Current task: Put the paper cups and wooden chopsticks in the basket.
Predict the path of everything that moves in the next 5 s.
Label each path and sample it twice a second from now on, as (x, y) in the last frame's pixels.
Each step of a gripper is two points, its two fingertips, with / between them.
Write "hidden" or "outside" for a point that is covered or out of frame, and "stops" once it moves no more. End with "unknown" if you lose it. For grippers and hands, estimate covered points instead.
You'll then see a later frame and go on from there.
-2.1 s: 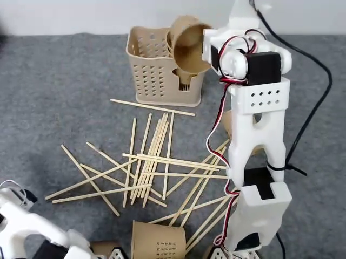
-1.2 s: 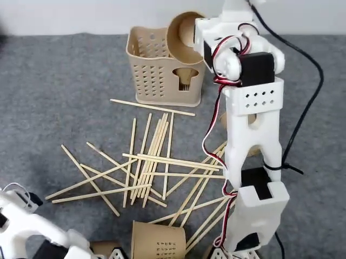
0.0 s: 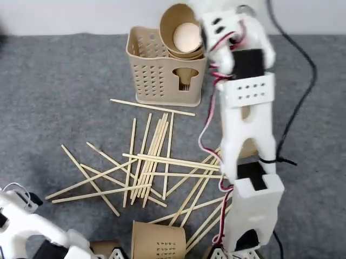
brown paper cup: (183, 31) (183, 31) (183, 31) (184, 29) (187, 37) stops
left gripper: (41, 203)/(37, 206) (41, 203)/(37, 206) (41, 203)/(36, 207) (40, 204)/(36, 208) (40, 205)/(36, 208) (24, 165)/(19, 168) (66, 152)/(60, 153) (89, 151)/(83, 153) (136, 178)/(122, 193) (140, 181)/(129, 193) (147, 187)/(139, 193)
right gripper: (202, 30)/(211, 28) (164, 30)/(174, 27) (183, 28)/(192, 25) (182, 21)/(191, 19) (189, 17)/(197, 15) (202, 38)/(210, 35) (211, 62)/(219, 58) (215, 66)/(223, 62) (250, 58)/(258, 56) (264, 55)/(271, 53) (262, 55)/(270, 53)

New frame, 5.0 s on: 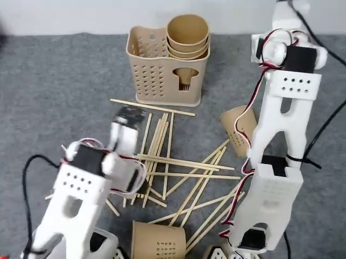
brown paper cup: (158, 242) (158, 242) (158, 242) (158, 242) (158, 242) (158, 242) (158, 242) (158, 242) (157, 242) (156, 240) (159, 231)
left gripper: (147, 187)/(139, 193) (150, 194)/(141, 208) (147, 182)/(137, 192) (100, 155)/(93, 165) (64, 154)/(59, 162) (53, 161)/(48, 167) stops
right gripper: (262, 55)/(270, 53) (277, 55)/(284, 53) (266, 58)/(274, 56) (189, 88)/(197, 83) (160, 163)/(167, 156) (162, 216)/(167, 207) (164, 233)/(168, 224) (165, 247)/(169, 237) (164, 247)/(168, 238) (163, 242)/(167, 234) (168, 216)/(173, 210)

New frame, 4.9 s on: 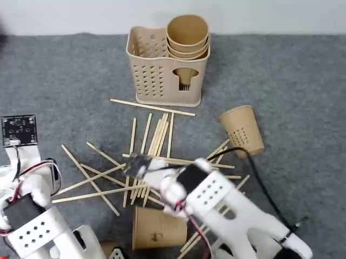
brown paper cup: (159, 229) (158, 238) (159, 236) (159, 234) (159, 234) (158, 238) (158, 242) (158, 240) (159, 218) (169, 182) (166, 194)
brown paper cup: (242, 131) (242, 131) (242, 131) (242, 131) (242, 131) (242, 131) (242, 131) (242, 131) (242, 131) (262, 128) (271, 128)
pile of wooden chopsticks: (156, 170) (156, 170) (156, 170) (156, 170) (156, 170) (156, 170) (156, 170) (156, 170) (156, 169) (158, 163) (158, 164)
left gripper: (53, 161)/(48, 167) (53, 161)/(48, 167) (53, 161)/(48, 167) (53, 161)/(48, 167) (53, 161)/(48, 167) (53, 161)/(48, 167) (53, 161)/(48, 167) (55, 160)/(49, 167) (55, 160)/(49, 167) (62, 158)/(57, 165) (99, 152)/(95, 162)
right gripper: (170, 215)/(175, 208) (160, 222)/(165, 215) (161, 223)/(166, 215) (162, 223)/(167, 216) (163, 220)/(168, 212) (162, 225)/(166, 218) (157, 248)/(159, 240) (157, 250)/(159, 242) (163, 228)/(168, 220) (175, 195)/(180, 188) (170, 192)/(175, 183)

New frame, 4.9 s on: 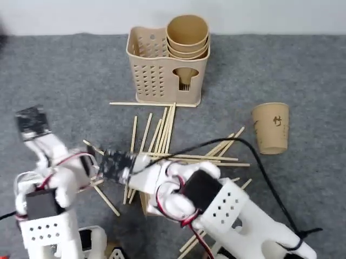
brown paper cup: (165, 193) (166, 197) (166, 198) (165, 198) (165, 198) (167, 201) (169, 207) (169, 209) (168, 208) (168, 207) (163, 196)
left gripper: (91, 148)/(86, 158) (134, 170)/(127, 182) (145, 167)/(136, 183) (147, 161)/(136, 181) (152, 164)/(136, 183) (160, 181)/(143, 193) (161, 183)/(144, 196) (159, 184)/(144, 197) (157, 187)/(144, 198) (155, 188)/(146, 197) (153, 180)/(146, 187)
right gripper: (162, 203)/(168, 194) (201, 150)/(206, 140) (220, 130)/(226, 118) (229, 122)/(236, 108) (231, 118)/(239, 104) (240, 113)/(248, 99) (240, 113)/(248, 99) (240, 113)/(248, 99) (245, 113)/(253, 99) (249, 113)/(257, 99) (252, 111)/(262, 97)

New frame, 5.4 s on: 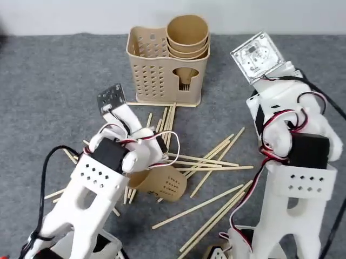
brown paper cup: (157, 180) (154, 135) (160, 90) (166, 45) (174, 10) (183, 16) (180, 16) (187, 16) (178, 13) (181, 22) (180, 21)
left gripper: (151, 167)/(145, 174) (145, 125)/(138, 131) (153, 80)/(146, 84) (162, 36)/(154, 37) (172, 0)/(164, 0) (188, 0)/(178, 0) (193, 0)/(176, 0) (192, 0)/(176, 0) (185, 0)/(170, 0) (183, 0)/(163, 0) (177, 7)/(160, 8)
right gripper: (256, 108)/(267, 95) (262, 107)/(274, 94) (263, 110)/(275, 97) (265, 112)/(277, 100) (267, 114)/(280, 103) (271, 114)/(285, 105) stops

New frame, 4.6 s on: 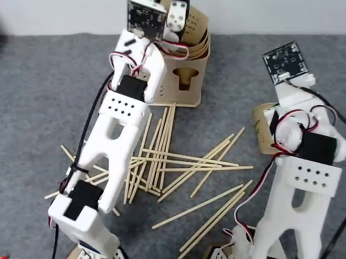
brown paper cup: (181, 21) (180, 21) (179, 20) (179, 16) (176, 14) (176, 19) (180, 24) (179, 24) (181, 25) (187, 32) (187, 34)
left gripper: (183, 0)/(162, 0) (175, 10)/(160, 11) (169, 12)/(158, 15) (163, 2)/(155, 6) (161, 2)/(155, 5) (168, 3)/(161, 5) (174, 4)/(165, 6) (155, 6)/(147, 7) (177, 3)/(166, 5) (186, 4)/(174, 5) (174, 0)/(163, 1)

